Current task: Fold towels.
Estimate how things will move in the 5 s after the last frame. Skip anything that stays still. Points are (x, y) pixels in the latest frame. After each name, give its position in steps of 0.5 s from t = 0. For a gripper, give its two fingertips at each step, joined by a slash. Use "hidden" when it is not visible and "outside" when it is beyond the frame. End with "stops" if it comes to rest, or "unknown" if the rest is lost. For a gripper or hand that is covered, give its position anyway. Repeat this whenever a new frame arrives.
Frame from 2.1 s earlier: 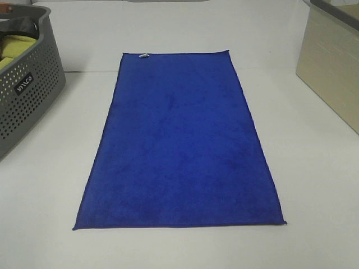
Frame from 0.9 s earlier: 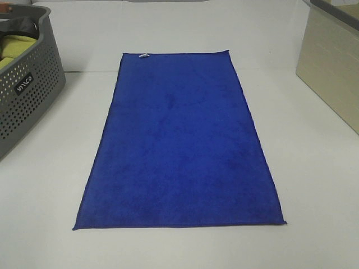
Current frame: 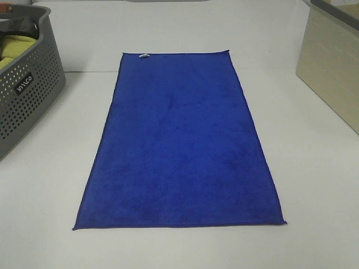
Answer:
left gripper: outside outside outside outside outside outside (63, 182)/(37, 197) (81, 181)/(58, 194) (102, 190)/(79, 201) (118, 193)/(98, 202) (103, 204)/(100, 208)
right gripper: outside outside outside outside outside (346, 151)/(355, 164) (299, 166)/(335, 178) (282, 180)/(314, 193) (264, 184)/(294, 198) (247, 187)/(269, 197) (261, 199)/(264, 203)

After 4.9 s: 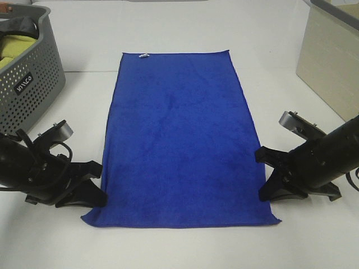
blue towel: (181, 148) (177, 171) (176, 182) (174, 141) (175, 122) (175, 108) (175, 109) (175, 110) (175, 110) (175, 110) (177, 114)
left gripper: (106, 199)/(103, 203) (85, 235)/(82, 239) (71, 260)/(68, 266) (85, 155)/(83, 160) (112, 84)/(110, 88) (125, 57)/(123, 61) (129, 62)/(126, 66) (132, 61)/(109, 66) (120, 89)/(95, 99) (117, 115)/(90, 126) (117, 123)/(98, 131)
right gripper: (260, 195)/(263, 198) (272, 225)/(275, 229) (284, 251)/(287, 256) (265, 146)/(268, 151) (244, 81)/(246, 84) (232, 67)/(235, 69) (228, 73)/(231, 75) (223, 77)/(246, 83) (233, 90)/(259, 100) (238, 107)/(264, 119) (240, 122)/(258, 130)

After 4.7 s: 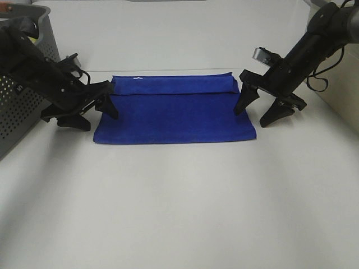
blue towel: (175, 110) (177, 115) (179, 125) (177, 152) (178, 132) (174, 124) (172, 121) (171, 122) (171, 122) (169, 122) (154, 124)
left gripper: (118, 117)/(90, 128) (117, 126)/(102, 132) (113, 140)/(110, 143) (99, 173)/(96, 175) (109, 126)/(106, 129) (113, 116)/(110, 118) (120, 110)/(105, 116) (124, 110)/(90, 119) (119, 111)/(91, 118) (113, 120)/(106, 122) (95, 119)/(90, 120)
right gripper: (236, 113)/(262, 125) (243, 126)/(257, 132) (251, 143)/(254, 144) (262, 168)/(264, 169) (254, 119)/(257, 121) (245, 112)/(248, 114) (235, 109)/(247, 115) (232, 105)/(259, 116) (235, 98)/(265, 109) stops

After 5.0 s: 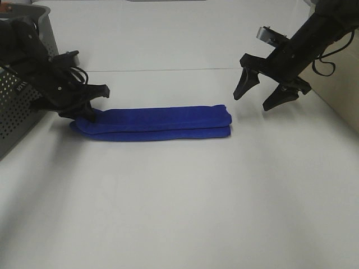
blue towel: (154, 124) (164, 114) (171, 113) (176, 116) (181, 119) (183, 121) (184, 122) (185, 123) (193, 124) (211, 125) (210, 127)
left gripper: (95, 119)/(90, 120) (139, 78)/(133, 80) (153, 50)/(144, 55) (153, 26)/(139, 36) (153, 3)/(134, 18) (149, 1)/(129, 17) (145, 2)/(124, 19) (141, 3)/(119, 20) (134, 7)/(110, 21) (121, 15)/(94, 27) (120, 18)/(93, 29)
right gripper: (236, 98)/(265, 109) (236, 99)/(265, 110) (220, 92)/(249, 106) (197, 80)/(224, 99) (173, 68)/(199, 91) (177, 79)/(202, 101) (185, 95)/(209, 113) (195, 105)/(219, 120) (209, 95)/(237, 107) (220, 93)/(251, 102) (215, 108)/(246, 115)

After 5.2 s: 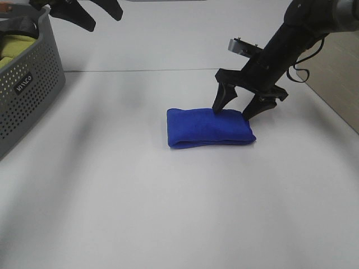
blue towel: (210, 128) (226, 121) (226, 125) (224, 130) stops
right gripper: (215, 112)/(245, 118) (230, 69)/(265, 77) (233, 67)/(269, 75) (236, 68)/(272, 76) (307, 80)/(357, 84) outside outside outside outside outside outside

